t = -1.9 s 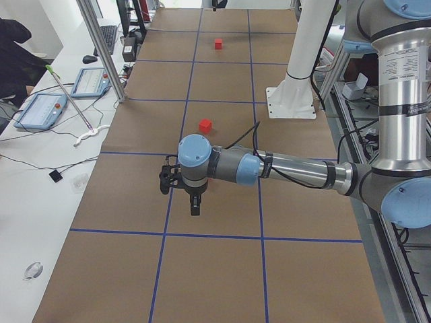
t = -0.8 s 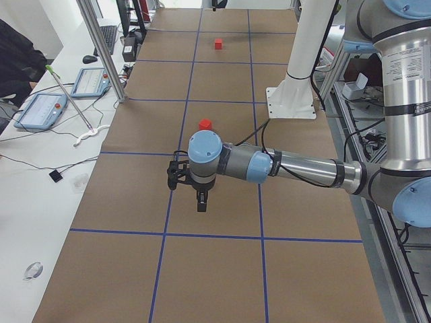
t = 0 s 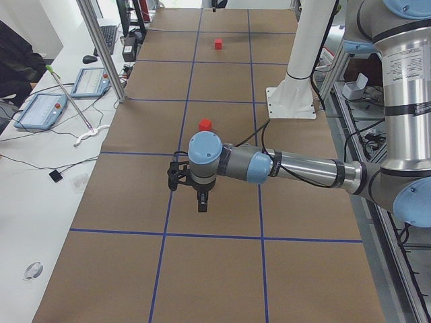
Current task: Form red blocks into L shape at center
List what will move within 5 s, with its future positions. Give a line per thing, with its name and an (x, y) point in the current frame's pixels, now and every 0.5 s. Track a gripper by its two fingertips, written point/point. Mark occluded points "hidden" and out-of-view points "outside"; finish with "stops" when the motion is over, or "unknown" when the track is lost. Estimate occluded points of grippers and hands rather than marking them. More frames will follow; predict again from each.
red cube: (218, 44) (218, 44) (218, 44) (218, 44) (218, 44) (218, 44) (214, 46) (209, 57) (206, 74) (203, 90) (205, 94)
robot's left gripper: (202, 208)/(202, 184) (202, 207)/(203, 184) (202, 206)/(203, 183) (202, 206)/(203, 183) (202, 206)/(203, 183) (202, 206)/(202, 182) (201, 205)/(202, 181) (200, 202)/(202, 178) stops
robot's right gripper: (215, 14)/(217, 9) (215, 19)/(216, 15) (217, 32)/(217, 27) (216, 41)/(216, 35) (218, 45)/(217, 39) (218, 47)/(218, 42) (215, 46)/(215, 42) (207, 63)/(208, 59) (200, 85)/(202, 81) (202, 95)/(203, 90) (204, 98)/(205, 93)

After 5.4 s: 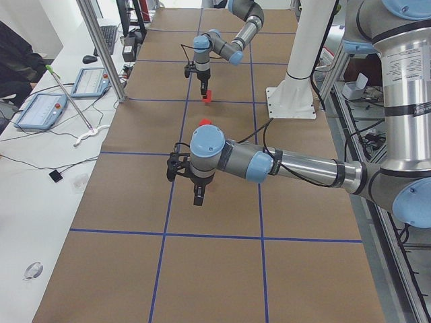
red cube: (205, 126) (205, 126) (205, 126) (205, 126) (205, 126) (205, 126) (205, 126) (205, 126) (205, 126) (203, 121) (200, 114)
robot's left gripper: (197, 201)/(200, 178) (197, 201)/(200, 178) (197, 201)/(200, 178) (196, 195)/(200, 172) (195, 157)/(199, 137) (201, 136)/(208, 123) (205, 127)/(212, 115) (202, 127)/(209, 116) (201, 129)/(208, 119) (203, 127)/(207, 120) (198, 116)/(201, 110)
robot's right gripper: (206, 99)/(207, 94) (207, 101)/(208, 95) (208, 102)/(208, 95) (203, 96)/(205, 87) (202, 65)/(205, 59) (203, 53)/(205, 47) stops

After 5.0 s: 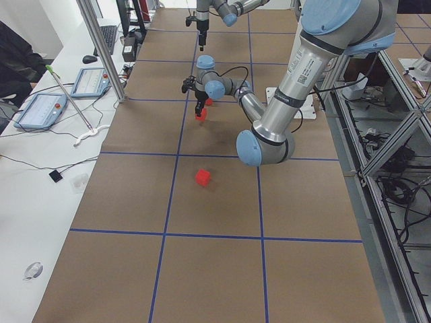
red cube: (201, 114) (193, 99) (193, 98) (194, 97) (195, 96) (195, 96) (196, 97) (197, 97) (198, 97) stops
robot's left gripper: (199, 117)/(202, 110) (191, 101)/(193, 96) (190, 99)/(192, 93) (193, 98)/(194, 93) (194, 98)/(195, 92) (194, 99)/(195, 93) (195, 99)/(196, 93) (196, 98)/(197, 93) (198, 100)/(199, 94) stops

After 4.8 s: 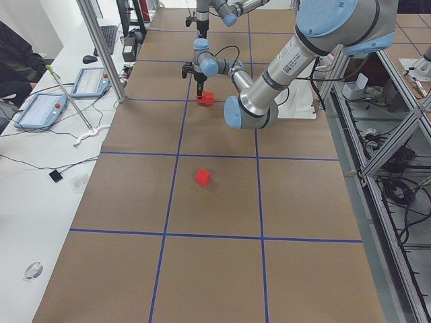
robot's left gripper: (200, 99)/(201, 94) (200, 99)/(201, 94) (201, 100)/(202, 94) (201, 100)/(202, 94) (201, 100)/(202, 94) (202, 102)/(203, 95) (203, 100)/(204, 90) (205, 102)/(208, 91) (191, 130)/(197, 118) (175, 163)/(182, 149) (182, 180)/(190, 165)

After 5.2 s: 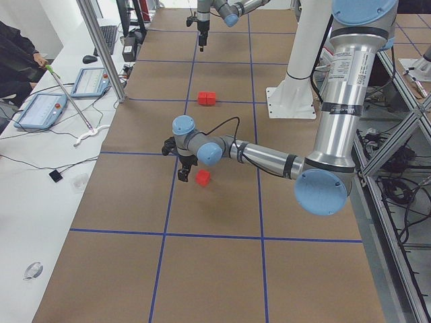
red cube: (203, 178) (203, 178) (203, 178) (203, 172) (202, 149) (200, 121) (199, 108) (197, 105) (197, 103) stops
robot's left gripper: (187, 181)/(196, 166) (193, 180)/(202, 166) (195, 180)/(203, 168) (197, 176)/(202, 168) (195, 149)/(195, 141) (204, 122)/(198, 116) (199, 110)/(190, 108) (200, 108)/(191, 107) (204, 105)/(195, 106) stops

